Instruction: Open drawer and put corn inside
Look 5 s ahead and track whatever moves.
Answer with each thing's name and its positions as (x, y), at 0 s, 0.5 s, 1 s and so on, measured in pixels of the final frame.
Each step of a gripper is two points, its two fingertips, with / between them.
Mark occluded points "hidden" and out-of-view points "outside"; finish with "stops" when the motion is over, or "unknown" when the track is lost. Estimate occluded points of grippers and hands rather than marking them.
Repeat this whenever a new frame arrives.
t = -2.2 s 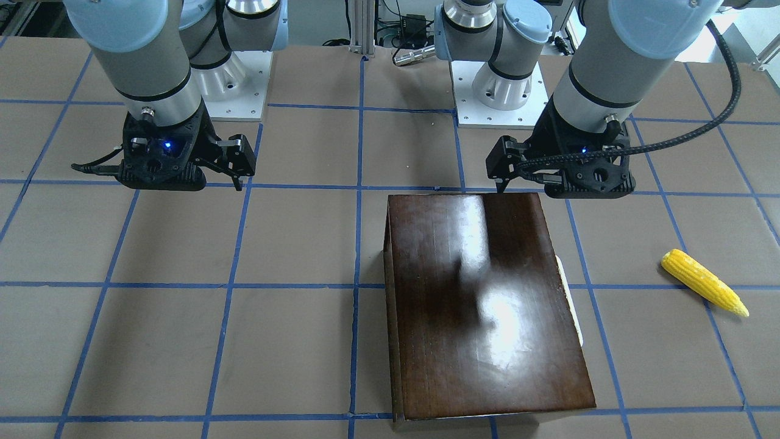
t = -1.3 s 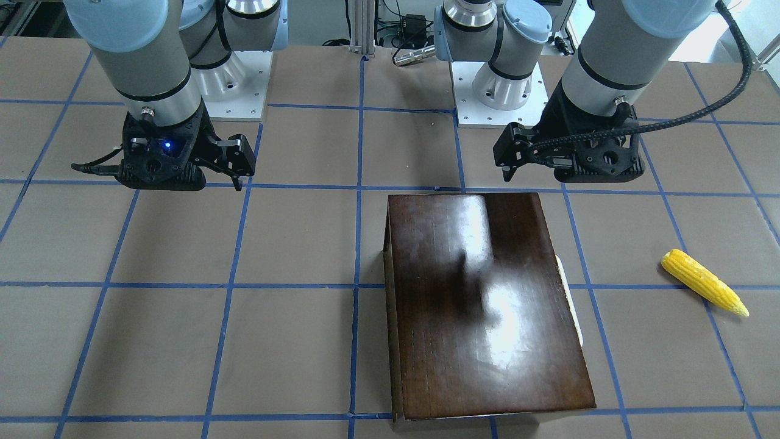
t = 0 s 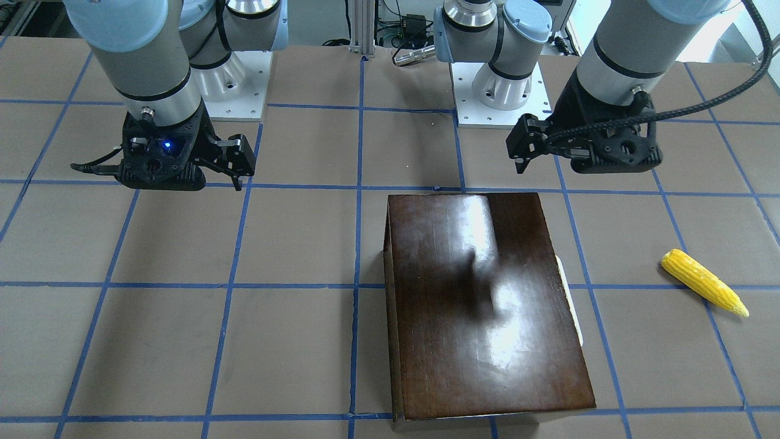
robot's left gripper: (580, 168)/(522, 171) (668, 190)/(613, 198) (693, 239)/(642, 241) (657, 278)/(613, 276) (627, 297)/(588, 293) (608, 304)/(571, 297) (599, 308)/(563, 300) (593, 310)/(558, 302) (595, 312)/(560, 303) (602, 313)/(567, 303) (613, 312)/(578, 302)

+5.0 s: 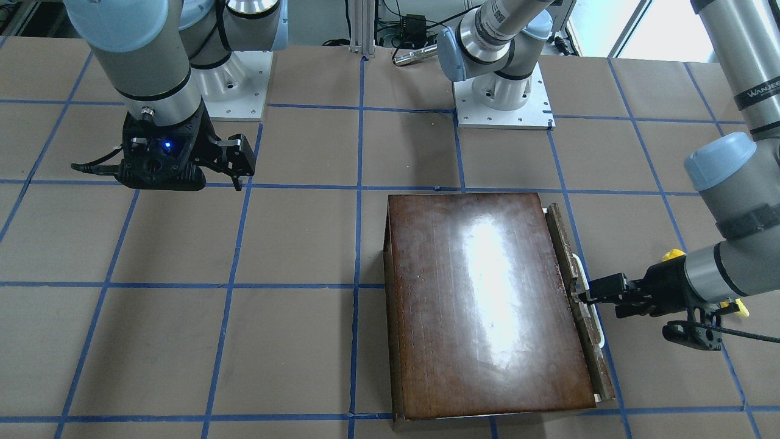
wooden drawer with white handle: (575, 301) (584, 301) (592, 301) (601, 301) stops
robot's left gripper: (613, 312)/(578, 302) (629, 310)/(593, 299) (645, 313)/(608, 302) (656, 311)/(618, 300) (664, 308)/(626, 297) (702, 291)/(661, 284) (738, 261)/(703, 272) (731, 253)/(704, 276) (720, 262)/(696, 286) (709, 267)/(687, 290) (708, 276)/(697, 287)

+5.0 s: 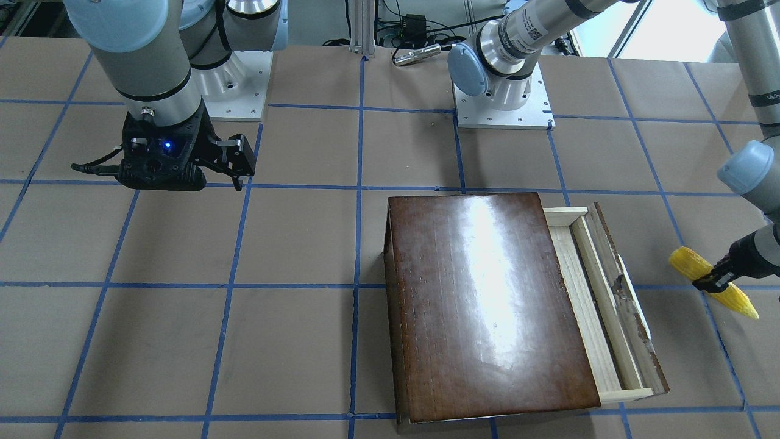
yellow corn cob: (713, 282) (725, 284) (727, 287) (648, 298) (612, 301) (601, 300) (591, 299) (584, 297) (578, 296) stops
robot's left gripper: (708, 276)/(697, 287) (738, 282)/(724, 292) (723, 282)/(709, 286) (645, 290)/(629, 290) (610, 293)/(596, 292) (589, 295)/(576, 293) (594, 294)/(567, 290) (609, 287)/(562, 281) (622, 278)/(571, 272) (609, 255)/(551, 250) (574, 230)/(515, 227)

